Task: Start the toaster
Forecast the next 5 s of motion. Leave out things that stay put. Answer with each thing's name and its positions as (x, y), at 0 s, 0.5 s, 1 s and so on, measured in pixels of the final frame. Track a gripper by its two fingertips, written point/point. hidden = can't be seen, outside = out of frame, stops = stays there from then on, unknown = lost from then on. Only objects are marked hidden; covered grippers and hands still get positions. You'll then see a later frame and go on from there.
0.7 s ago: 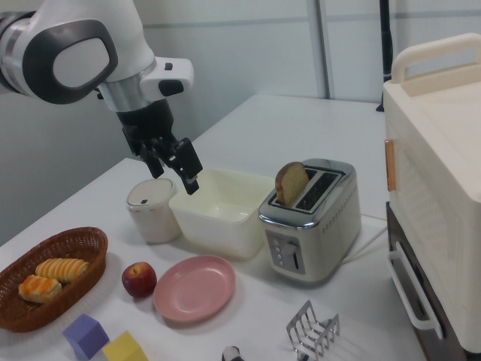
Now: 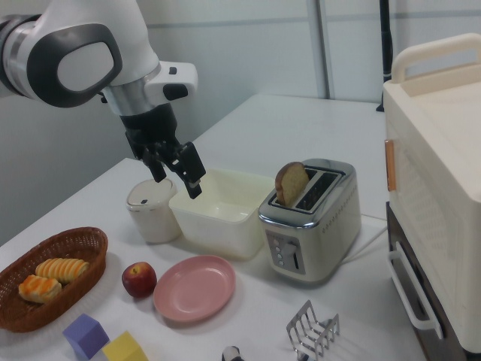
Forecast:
toaster lever: (289, 249) (289, 249) (289, 249) (289, 249) (289, 249) (289, 249) (289, 250) (289, 252) (290, 259) (292, 270) (291, 262)
slice of bread: (292, 184) (292, 184) (292, 184) (292, 184) (292, 184) (292, 184) (293, 185) (293, 186) (294, 192) (295, 200) (294, 194)
gripper: (196, 195)/(164, 180) (196, 197)/(184, 191) (212, 200)/(212, 200) (263, 219)/(263, 219) (293, 246)/(292, 246) (294, 250)/(293, 250) (294, 250)/(294, 250) (290, 247)/(289, 247) (292, 255)/(291, 255) (295, 268)/(295, 267) (295, 268)/(295, 267)

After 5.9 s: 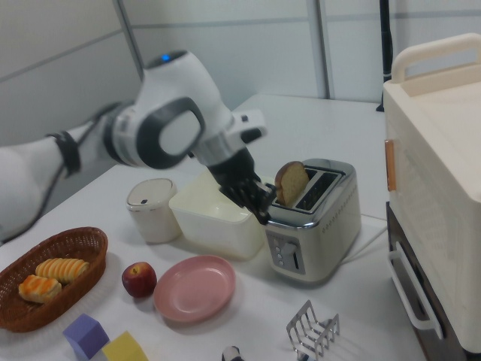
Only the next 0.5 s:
gripper: (268, 222)/(268, 222) (211, 184)/(201, 180)

